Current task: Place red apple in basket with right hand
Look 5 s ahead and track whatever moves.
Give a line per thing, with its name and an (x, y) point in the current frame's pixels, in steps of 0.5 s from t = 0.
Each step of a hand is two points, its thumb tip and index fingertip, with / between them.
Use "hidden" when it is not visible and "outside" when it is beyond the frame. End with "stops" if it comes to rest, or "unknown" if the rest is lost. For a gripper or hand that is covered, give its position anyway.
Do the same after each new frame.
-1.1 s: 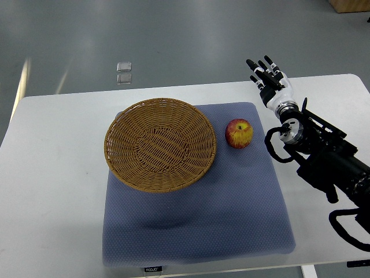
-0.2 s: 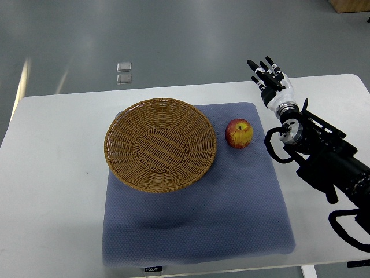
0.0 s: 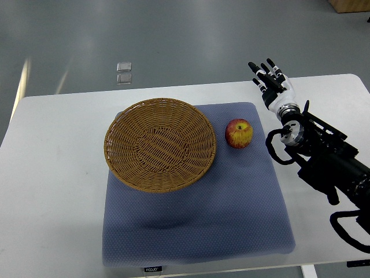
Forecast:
red apple: (239, 134) (239, 134) (239, 134) (239, 134) (239, 134) (239, 134) (239, 134) (239, 135) (239, 135) (228, 133) (204, 131)
white and black robot hand: (250, 63)/(268, 60) (258, 57)/(277, 51) (249, 68)/(258, 31) (254, 104)/(241, 74) (259, 139)/(224, 116) (258, 142)/(224, 120) (255, 147)/(221, 126) (252, 147)/(222, 128) (249, 146)/(224, 131) (239, 144)/(214, 128) (215, 142)/(189, 126)

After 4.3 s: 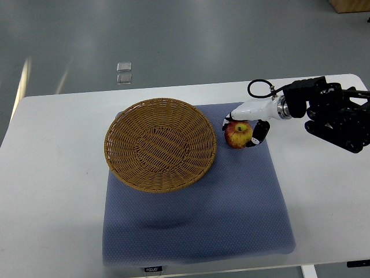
red apple: (238, 134) (214, 132) (189, 129) (170, 130) (173, 139) stops
white and black robot hand: (248, 145)/(224, 129) (224, 143)/(199, 127) (201, 140)/(173, 125) (183, 140)/(154, 125) (187, 148)/(156, 133) (190, 142)/(155, 122) (205, 115)/(173, 90) (217, 95)/(198, 59) (203, 83)/(202, 43) (209, 69)/(224, 39) (223, 66)/(238, 47)

